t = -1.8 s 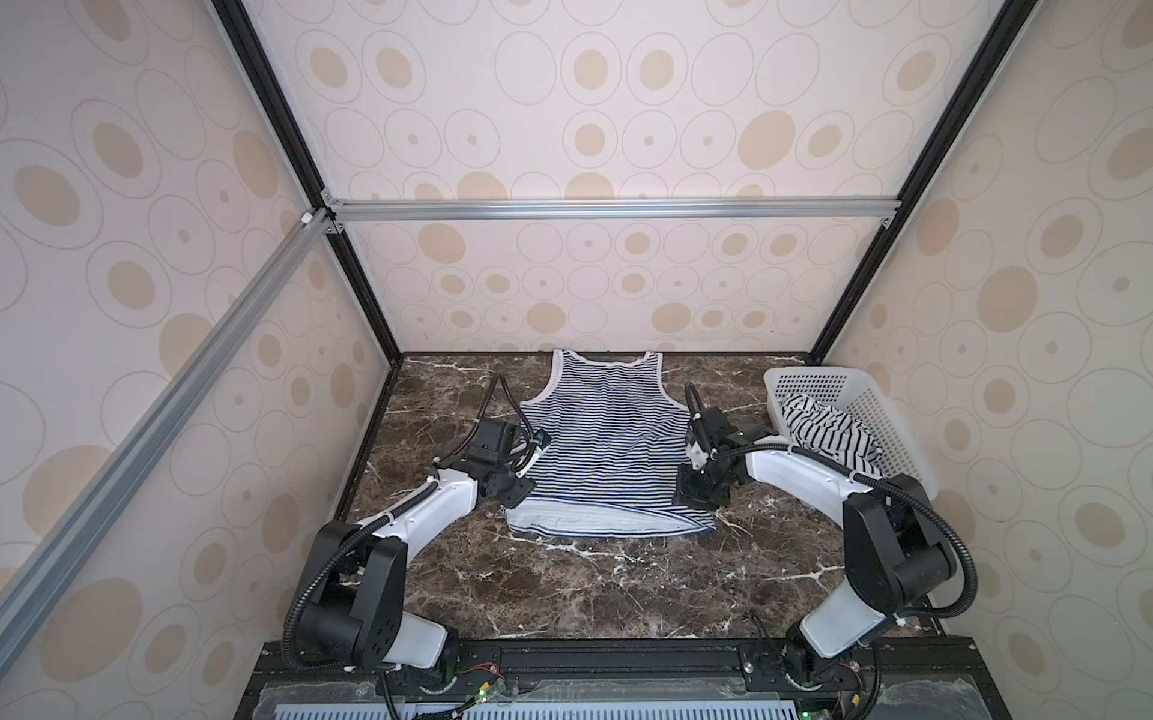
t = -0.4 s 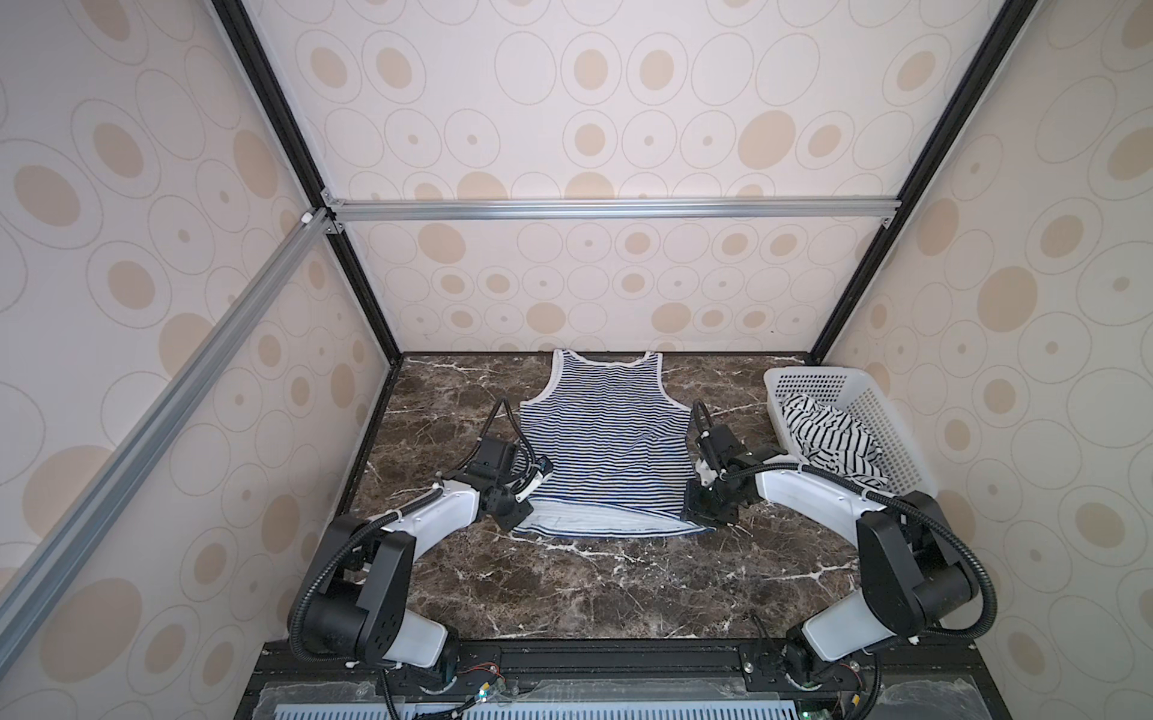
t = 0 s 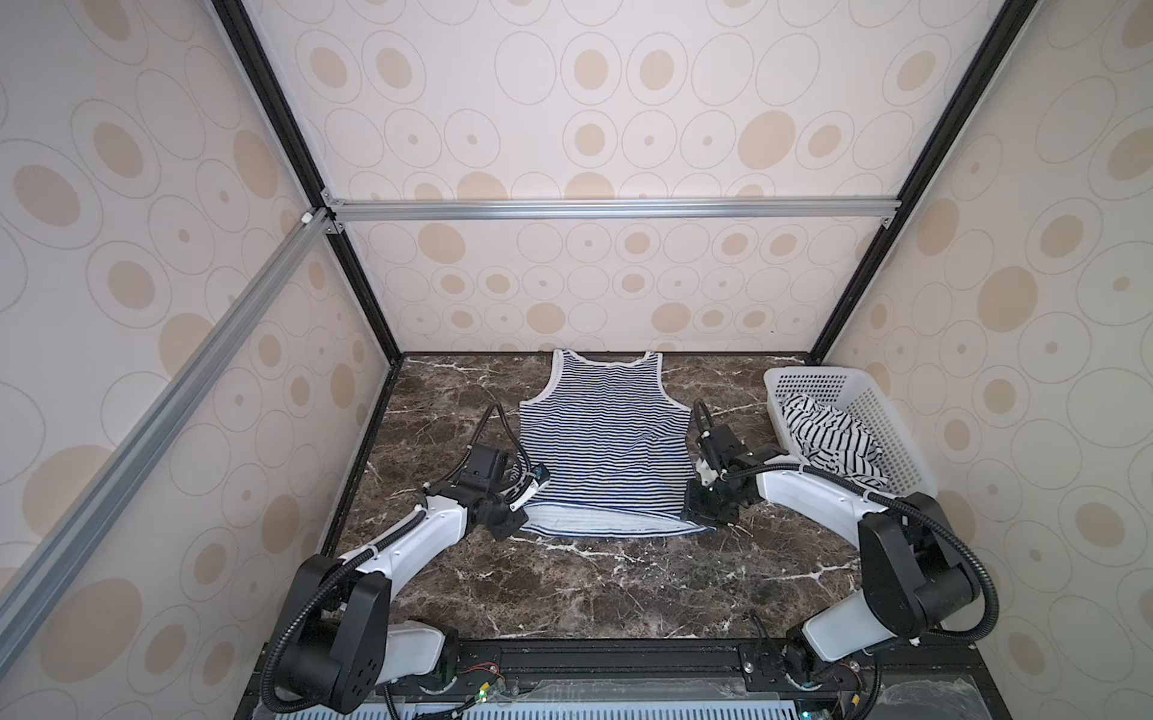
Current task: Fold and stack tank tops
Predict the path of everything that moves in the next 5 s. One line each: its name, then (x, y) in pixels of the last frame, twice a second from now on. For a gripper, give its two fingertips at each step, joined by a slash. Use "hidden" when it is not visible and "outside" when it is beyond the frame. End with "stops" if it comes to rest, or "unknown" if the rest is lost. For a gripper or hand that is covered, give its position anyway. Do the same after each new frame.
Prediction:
robot's left gripper: (520, 513)/(520, 513) (514, 528)/(515, 530) (509, 536)/(512, 542) (501, 541)/(505, 548) (496, 537)/(503, 551) (529, 496)/(538, 510) (539, 503)/(548, 517) (539, 519)/(548, 535) (532, 528)/(541, 544) (538, 477)/(554, 499) (544, 444)/(560, 461)
robot's right gripper: (683, 515)/(696, 519) (687, 521)/(700, 525) (692, 527)/(705, 532) (700, 536)/(714, 540) (702, 533)/(715, 538) (677, 511)/(690, 515) (661, 517)/(674, 521) (656, 529)/(669, 532) (657, 529)/(670, 533) (638, 514)/(651, 518) (617, 519)/(631, 523)

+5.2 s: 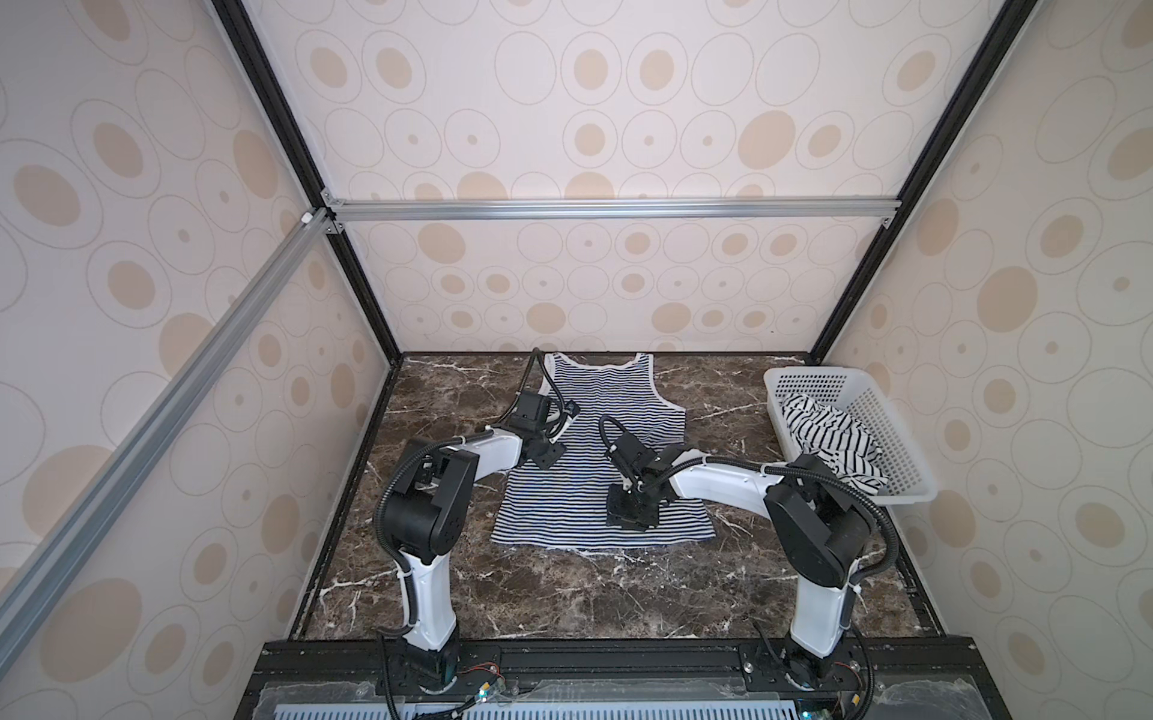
robot's left gripper: (542, 435)/(559, 451) (546, 418)/(562, 434) (538, 425)/(555, 440) (518, 463)/(536, 478) (513, 485)/(531, 503) (512, 479)/(532, 497) (515, 436)/(535, 451) (506, 424)/(526, 436) (497, 426)/(517, 438) (490, 455)/(511, 466) (488, 477)/(510, 488)
robot's right gripper: (610, 522)/(623, 525) (605, 522)/(618, 526) (625, 520)/(638, 524) (647, 501)/(660, 505) (651, 482)/(664, 486) (658, 468)/(671, 472) (635, 508)/(650, 509) (637, 533)/(651, 534) (645, 527)/(659, 529) (662, 492)/(675, 498) (669, 481)/(681, 486)

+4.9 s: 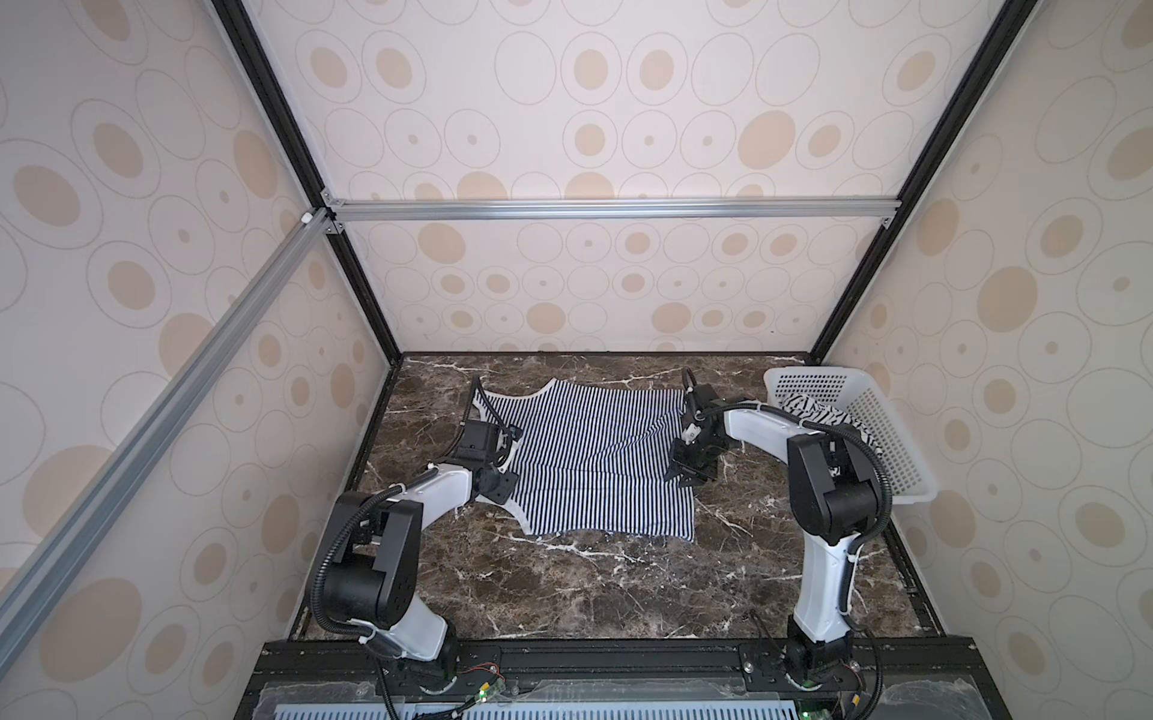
robot's left gripper: (488, 473)/(510, 485) (484, 488)/(506, 501) (480, 494)/(502, 508) (495, 484)/(518, 502) (503, 496)/(525, 516) (505, 497)/(527, 518) (512, 500)/(533, 523) (535, 516)/(551, 543) (554, 544)/(559, 562) (552, 557)/(555, 574) (556, 557)/(558, 571)
robot's right gripper: (668, 479)/(680, 484) (673, 493)/(686, 498) (680, 503)/(694, 507) (652, 520)/(667, 521) (621, 540)/(636, 539) (614, 539)/(629, 539) (624, 549)/(639, 548) (639, 542)/(654, 541) (674, 537)/(690, 540) (690, 537)/(707, 541) (694, 541)/(710, 546)

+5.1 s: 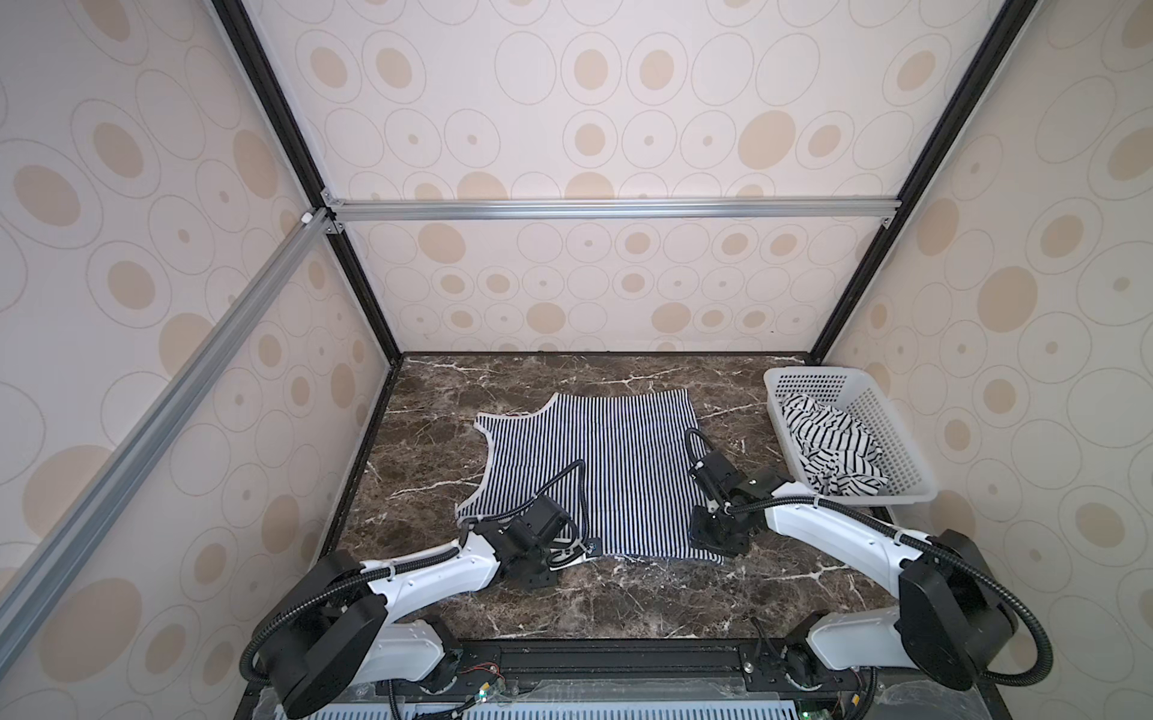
robot's right gripper: (694, 541)/(710, 546) (701, 537)/(716, 543) (701, 537)/(717, 543) (702, 539)/(718, 544) (702, 538)/(717, 544) (701, 538)/(717, 544) (704, 537)/(719, 543) (710, 553)/(727, 560) (719, 574)/(734, 582) stops

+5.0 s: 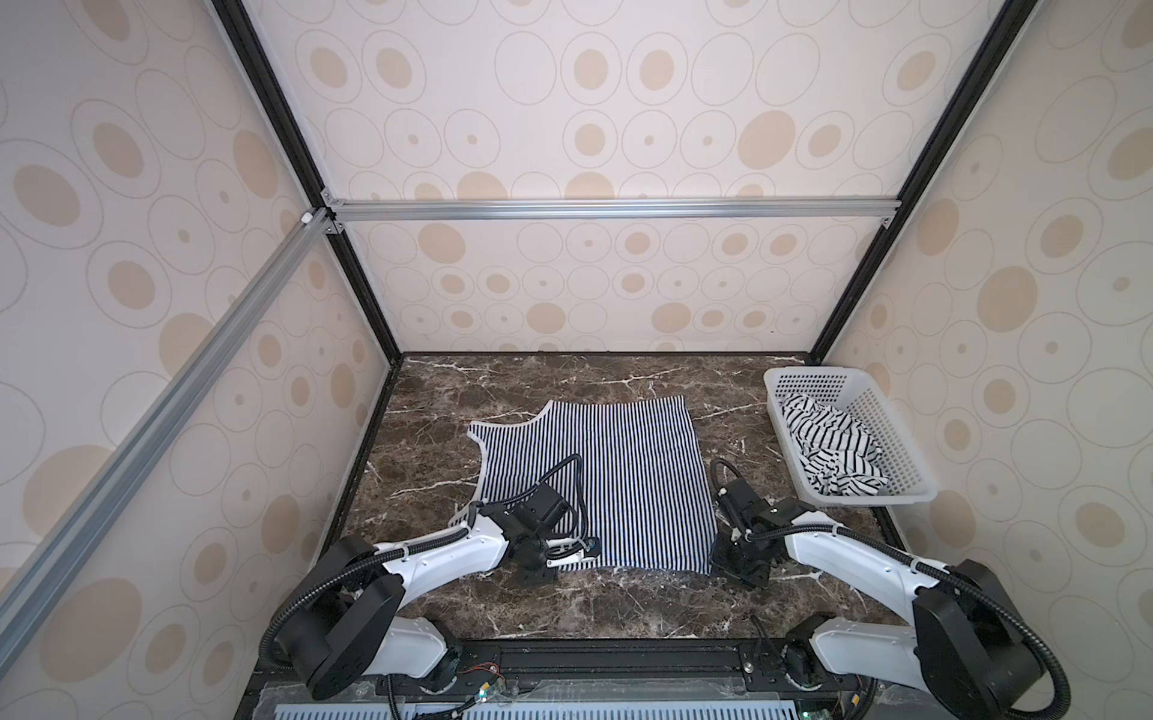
striped tank top with white trim: (593, 490) (593, 490) (593, 490) (593, 490) (589, 488) (587, 482) (587, 475) stops
robot's left gripper: (552, 567)/(552, 569) (553, 567)/(553, 569) (553, 567)/(553, 569) (553, 567)/(553, 569) (551, 569)/(551, 570) (552, 542)/(552, 544) (559, 513)/(560, 515) (554, 503)/(555, 506) (556, 494)/(558, 498) (556, 491)/(558, 496) (551, 474)/(555, 488)
robot's right gripper: (714, 571)/(728, 578) (713, 570)/(726, 576) (710, 567)/(722, 573) (714, 569)/(720, 572) (714, 559)/(714, 559) (705, 524)/(705, 524) (705, 510)/(705, 510) (706, 492)/(706, 492) (712, 492)/(712, 492) (711, 489)/(711, 489) (705, 477)/(711, 479)

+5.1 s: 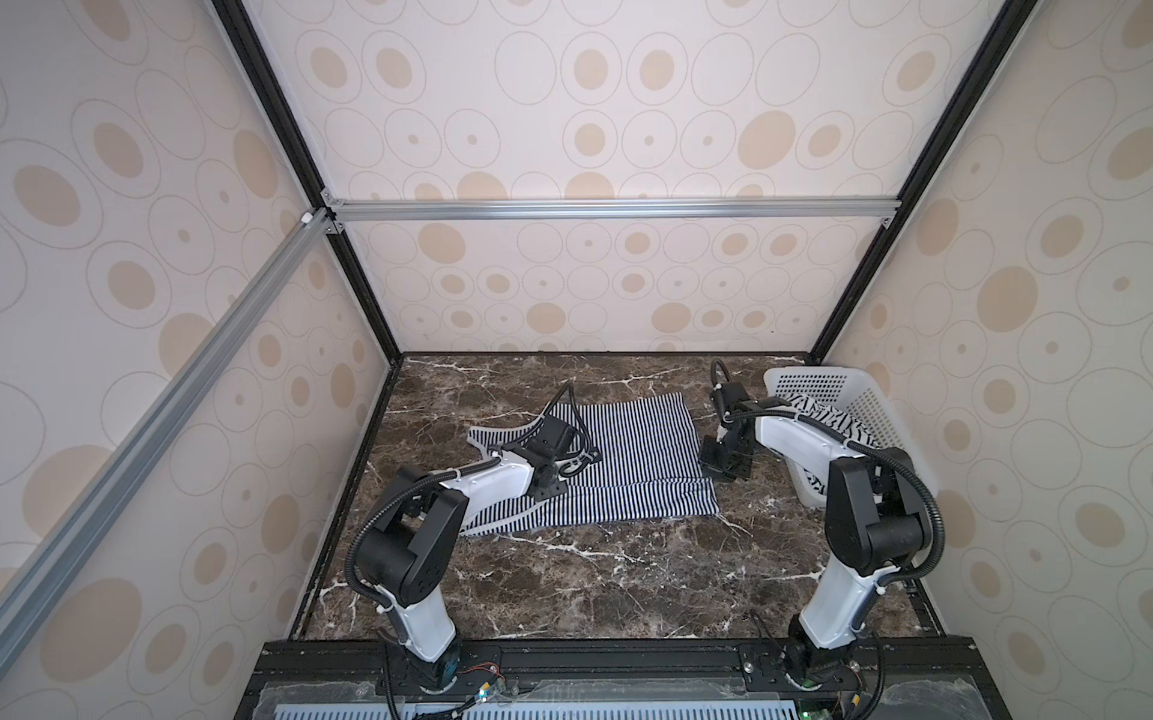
robot's left gripper: (547, 465)/(553, 481) (536, 470)/(545, 489) (505, 498)/(519, 524) (466, 509)/(485, 538) (452, 514)/(472, 542) (468, 526)/(470, 529) (460, 528)/(463, 532) (452, 522)/(461, 536) (447, 497)/(461, 516) (481, 521)/(483, 523) (482, 524)/(484, 527)
robot's right gripper: (706, 473)/(713, 476) (698, 484)/(706, 487) (689, 491)/(696, 494) (692, 501)/(699, 504) (692, 501)/(700, 504) (695, 502)/(702, 505) (701, 499)/(709, 502) (702, 500)/(710, 503) (698, 499)/(706, 501) (691, 503)/(698, 505) (689, 502)/(697, 505)

